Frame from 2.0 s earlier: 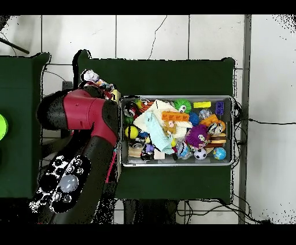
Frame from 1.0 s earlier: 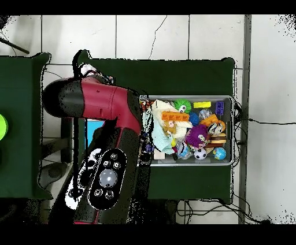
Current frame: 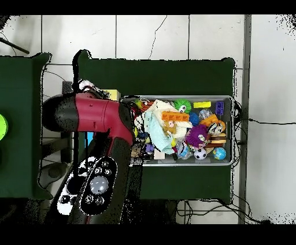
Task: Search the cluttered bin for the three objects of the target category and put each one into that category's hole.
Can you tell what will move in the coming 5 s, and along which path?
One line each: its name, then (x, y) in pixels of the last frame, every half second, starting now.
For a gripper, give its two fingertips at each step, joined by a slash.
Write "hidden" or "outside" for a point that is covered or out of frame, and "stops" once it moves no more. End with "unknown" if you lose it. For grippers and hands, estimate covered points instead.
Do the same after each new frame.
white cloth with colorful pattern: (93, 91) (94, 92) (94, 92) (95, 92) (96, 92) (95, 93) (91, 93) (87, 93) (91, 94) (99, 95) (103, 96)
gripper: (105, 91)/(105, 91) (108, 98)/(108, 98) (109, 97)/(109, 97) (111, 96)/(111, 96) (111, 99)/(111, 99) (109, 100)/(109, 100) (105, 101)/(105, 101) (100, 103)/(100, 103) (103, 102)/(103, 102) (109, 102)/(109, 102) (112, 101)/(112, 101)

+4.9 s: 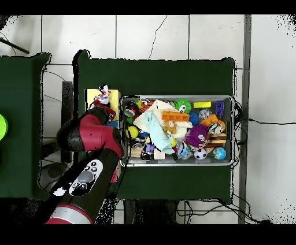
white cloth with colorful pattern: (103, 97) (104, 96) (104, 95) (104, 95) (104, 95) (104, 95) (104, 95) (104, 95) (102, 94) (96, 93) (95, 91)

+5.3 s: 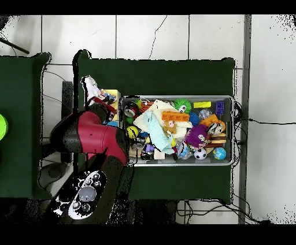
white cloth with colorful pattern: (97, 91) (100, 92) (99, 93) (98, 94) (98, 95) (96, 94) (92, 92) (95, 92) (99, 95) (105, 97) (105, 97)
gripper: (111, 98)/(111, 98) (115, 100)/(115, 100) (114, 103)/(114, 103) (112, 105)/(112, 105) (111, 106)/(111, 106) (107, 104)/(107, 104) (103, 103)/(103, 103) (105, 104)/(105, 104) (108, 100)/(108, 100) (111, 97)/(111, 97) (111, 97)/(111, 97)

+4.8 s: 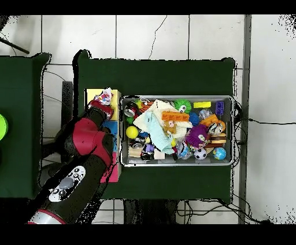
white cloth with colorful pattern: (105, 97) (105, 97) (105, 97) (105, 97) (105, 97) (105, 97) (105, 97) (104, 95) (102, 91) (101, 86) (102, 85)
gripper: (111, 97)/(111, 97) (111, 97)/(111, 97) (111, 97)/(111, 97) (111, 97)/(111, 97) (110, 97)/(111, 97) (110, 97)/(111, 97) (111, 97)/(111, 97) (110, 99)/(111, 99) (107, 101)/(108, 102) (108, 98)/(111, 100) (112, 94)/(121, 98)

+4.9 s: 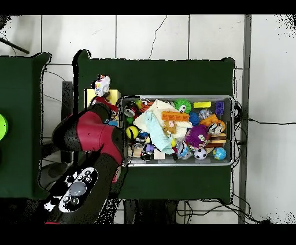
white cloth with colorful pattern: (102, 86) (103, 85) (104, 85) (104, 85) (107, 80) (104, 67) (98, 65) stops
gripper: (111, 94)/(120, 99) (112, 92)/(121, 97) (113, 92)/(121, 97) (113, 92)/(121, 96) (114, 91)/(123, 96) (114, 89)/(123, 94) (113, 88)/(122, 94) (113, 88)/(122, 94) (109, 81)/(118, 86) (108, 73)/(117, 78) (119, 67)/(128, 72)

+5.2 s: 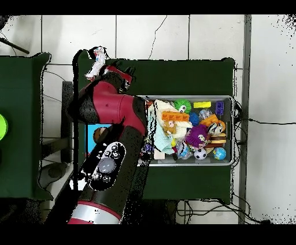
gripper: (121, 62)/(131, 67) (117, 55)/(126, 60) (109, 54)/(119, 58) (107, 57)/(117, 60) (111, 61)/(120, 64) (112, 57)/(121, 61) (110, 52)/(120, 56) (104, 44)/(114, 48) (105, 43)/(114, 48) (102, 46)/(111, 52) (103, 51)/(112, 58)

